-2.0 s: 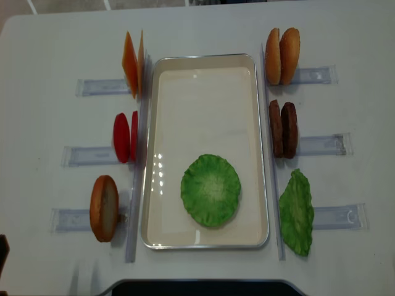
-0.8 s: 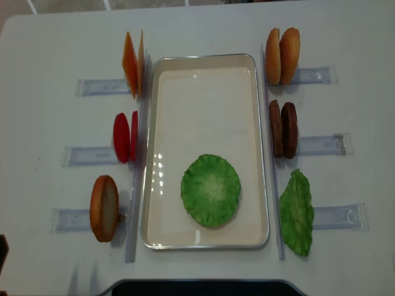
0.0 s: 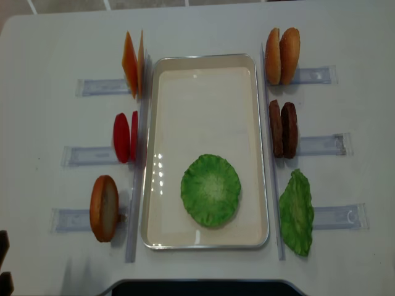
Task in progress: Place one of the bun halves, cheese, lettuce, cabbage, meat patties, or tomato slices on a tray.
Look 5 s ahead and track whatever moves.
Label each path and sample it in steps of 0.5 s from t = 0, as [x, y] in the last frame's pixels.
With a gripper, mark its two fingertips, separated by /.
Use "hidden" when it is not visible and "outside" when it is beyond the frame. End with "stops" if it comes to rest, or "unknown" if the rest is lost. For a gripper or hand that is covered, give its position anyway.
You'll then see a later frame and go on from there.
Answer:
black robot gripper: [5, 231]/[0, 225] [15, 200]/[0, 199] [31, 159]/[10, 159] [44, 130]/[22, 132] [59, 118]/[39, 121] [92, 120]/[73, 122] [115, 125]/[95, 128] [134, 131]/[114, 133] [143, 132]/[124, 133] [147, 133]/[128, 134] [147, 140]/[128, 140]

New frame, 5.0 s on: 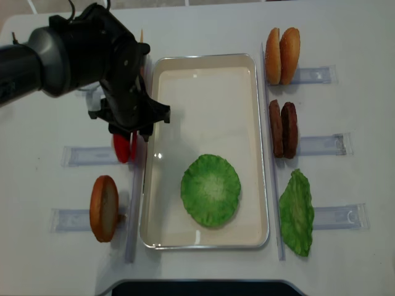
red tomato slice: [134, 136] [132, 136] [131, 136] [138, 132] [147, 143] [171, 156] [198, 169] [211, 178] [218, 186] stops
black robot gripper: [147, 141]/[128, 140] [135, 139]/[130, 139] [135, 141]/[130, 141] [137, 136]/[133, 135] [146, 146]/[141, 144] [169, 160]/[165, 158] [196, 175]/[192, 172] [210, 184]/[206, 181] [216, 190]/[213, 187] [217, 192]/[213, 189] [216, 194]/[207, 190]

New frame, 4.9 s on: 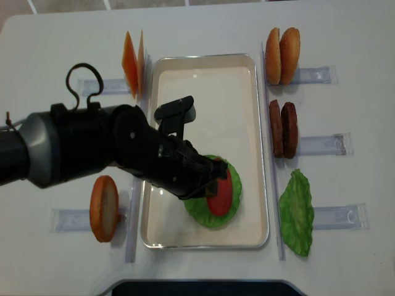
red tomato slice: [218, 187] [214, 190] [210, 195] stops
black robot gripper: [216, 194]/[209, 189] [213, 198]/[198, 195] [205, 184]/[190, 185] [180, 153]/[162, 152] [148, 135]/[127, 134] [109, 127]/[87, 127] [79, 127]/[56, 127] [69, 152]/[46, 152] [57, 190]/[35, 191] [53, 214]/[31, 209] [47, 227]/[25, 219]

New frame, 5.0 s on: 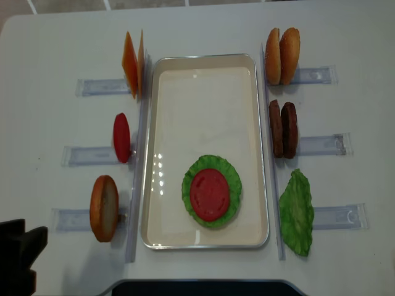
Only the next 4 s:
black robot gripper: [47, 228]/[24, 220] [41, 235]/[18, 227] [38, 235]/[14, 228] [28, 235]/[10, 228] [19, 235]/[5, 228] [10, 236]/[0, 229] stops

